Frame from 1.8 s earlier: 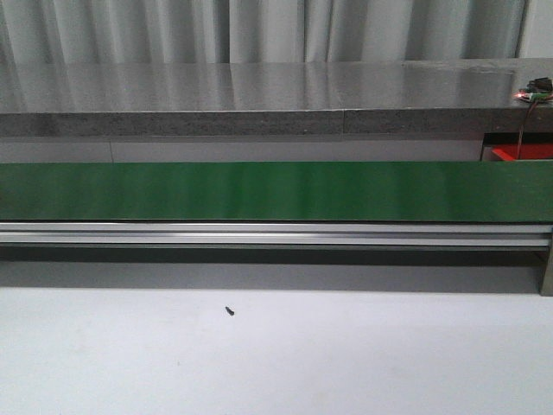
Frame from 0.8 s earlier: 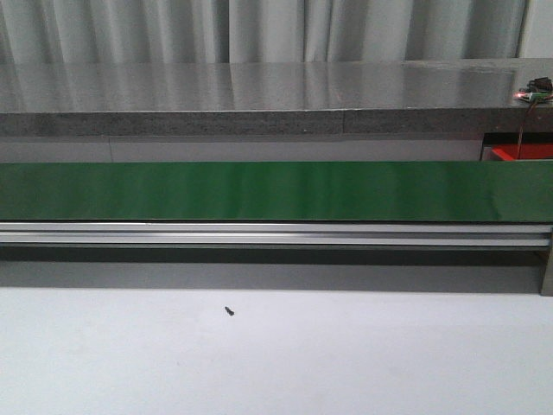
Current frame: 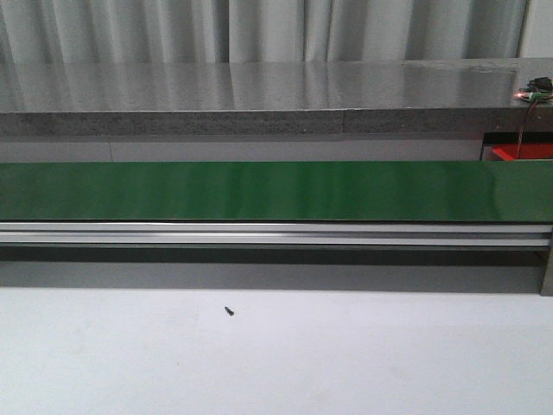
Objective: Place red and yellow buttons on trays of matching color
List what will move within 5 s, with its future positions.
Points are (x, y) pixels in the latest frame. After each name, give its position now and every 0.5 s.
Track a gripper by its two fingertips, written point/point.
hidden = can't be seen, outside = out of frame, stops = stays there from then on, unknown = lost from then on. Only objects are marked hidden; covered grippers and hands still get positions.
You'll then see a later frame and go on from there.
red push button: hidden hidden hidden (3, 168) (11, 164) (27, 164) (44, 164) (61, 163) (80, 163) (98, 163) (113, 163)

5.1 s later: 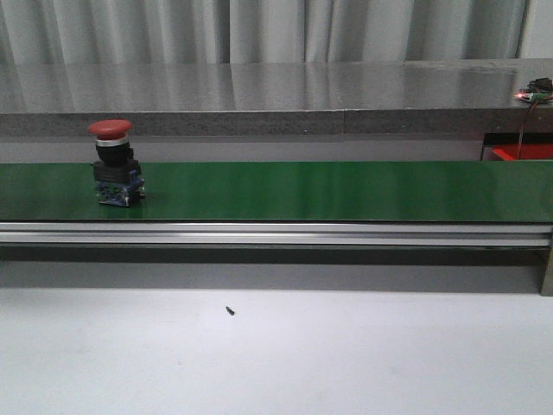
red push button: (117, 163) (134, 163) (149, 163) (165, 163) (181, 163) (198, 163) (215, 163) (232, 163) (249, 163) (266, 163) (349, 112)
yellow push button: hidden hidden (0, 161) (4, 156) (10, 151) (22, 151) (35, 151) (50, 151) (66, 151) (82, 150) (98, 150)
robot's right gripper: outside outside outside outside outside (384, 8)/(444, 8) (267, 76)/(311, 72) (257, 136)/(296, 126) (247, 167)/(285, 155) (253, 170)/(274, 163) (272, 146)/(293, 140)

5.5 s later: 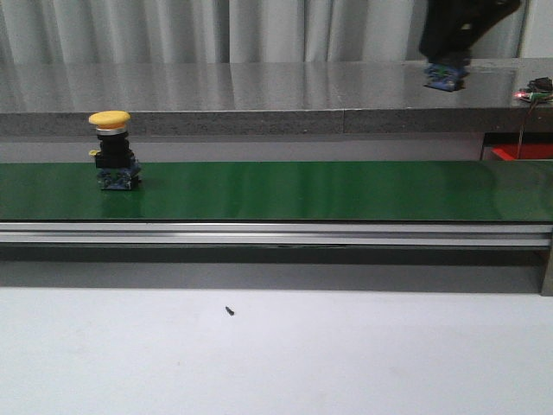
red push button: (450, 48) (551, 54) hidden hidden hidden hidden hidden hidden hidden hidden hidden
yellow push button: (114, 150) (131, 150) (148, 150) (164, 150) (180, 150) (196, 150) (212, 150) (227, 150) (242, 150) (257, 150) (273, 150)
robot's right gripper: (435, 55)/(458, 54) outside outside outside outside outside outside outside outside outside (511, 52)/(511, 52)

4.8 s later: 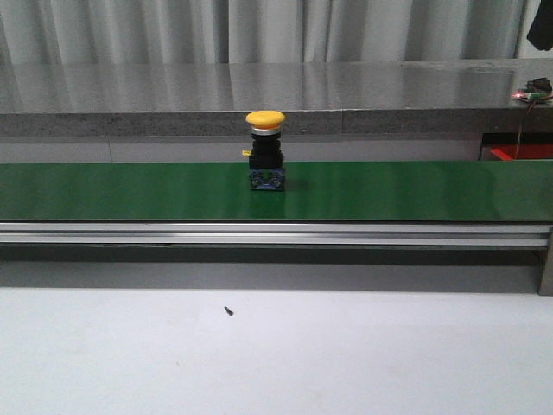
yellow push button: (266, 150) (283, 150) (299, 150) (315, 150) (332, 150) (349, 150) (408, 131) (494, 100) hidden hidden hidden
robot's right gripper: (545, 46)/(545, 46) (452, 51)/(452, 51) (384, 58)/(403, 62) (323, 74)/(387, 83) (318, 122)/(379, 124) (333, 151)/(373, 150) (350, 141)/(387, 139) (432, 95)/(474, 92) outside outside outside

